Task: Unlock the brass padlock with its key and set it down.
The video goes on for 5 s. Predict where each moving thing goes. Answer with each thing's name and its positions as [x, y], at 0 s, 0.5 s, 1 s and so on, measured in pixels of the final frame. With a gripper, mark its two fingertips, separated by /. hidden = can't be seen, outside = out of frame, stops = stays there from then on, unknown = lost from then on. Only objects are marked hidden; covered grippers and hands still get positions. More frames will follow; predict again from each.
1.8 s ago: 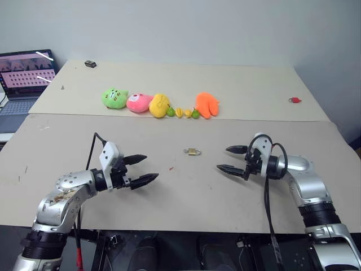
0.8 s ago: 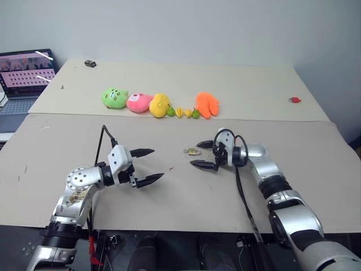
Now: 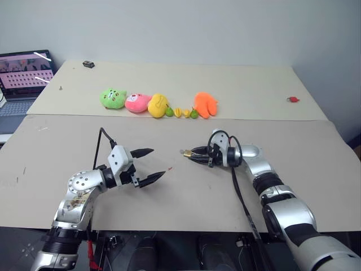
brass padlock: [190, 154] [200, 157] [200, 159] [196, 159] [194, 158] stops
small silver key: [182, 152] [191, 154] [191, 157] [187, 158] [185, 157] [186, 156] stops
left gripper: [154, 150]/[166, 171] [164, 148]/[175, 155] [180, 154]/[187, 155] [188, 157]/[193, 153] [186, 157]/[192, 152] [185, 158]/[189, 156] [182, 156]/[186, 152] [183, 156]/[187, 152] stops
right gripper: [191, 150]/[188, 158] [200, 153]/[197, 161] [200, 155]/[198, 164] [196, 154]/[194, 164] [195, 152]/[193, 162] stops

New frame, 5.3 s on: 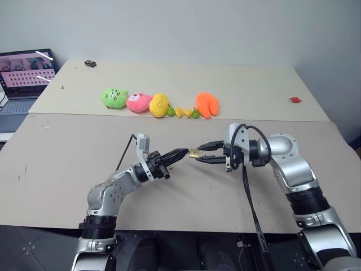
left gripper: [187, 152]/[189, 150] [186, 153]/[188, 151] [186, 155]/[187, 154] [188, 152]/[192, 150] [191, 153]/[196, 150] [191, 153]/[195, 150] [188, 153]/[193, 150] [190, 155]/[194, 152] [191, 154]/[196, 151] [190, 153]/[195, 149] [188, 151]/[192, 147]
right gripper: [196, 148]/[195, 159] [195, 150]/[194, 160] [194, 151]/[193, 162] [195, 148]/[194, 158] [194, 147]/[194, 158] [193, 147]/[193, 158] [195, 145]/[193, 157] [210, 141]/[207, 154] [203, 146]/[201, 147] [201, 149]/[200, 151] [200, 151]/[198, 153]

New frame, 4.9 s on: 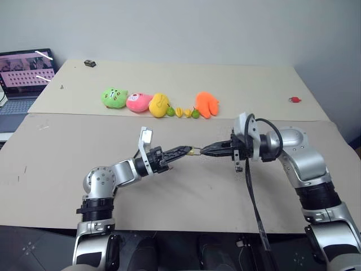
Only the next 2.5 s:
brass padlock: [193, 151] [192, 151] [191, 146] [184, 151] [174, 157] [165, 163]
small silver key: [182, 151] [182, 150] [182, 148] [174, 152] [165, 157] [157, 163]
left gripper: [188, 151]/[192, 147] [188, 150]/[192, 147] [187, 148]/[192, 145] [178, 148]/[183, 143] [166, 148]/[173, 143] [148, 142]/[154, 137]
right gripper: [201, 150]/[200, 152] [195, 154]/[193, 155] [199, 140]/[197, 142] [197, 136]/[196, 138] [198, 137]/[198, 139] [201, 138]/[201, 139]

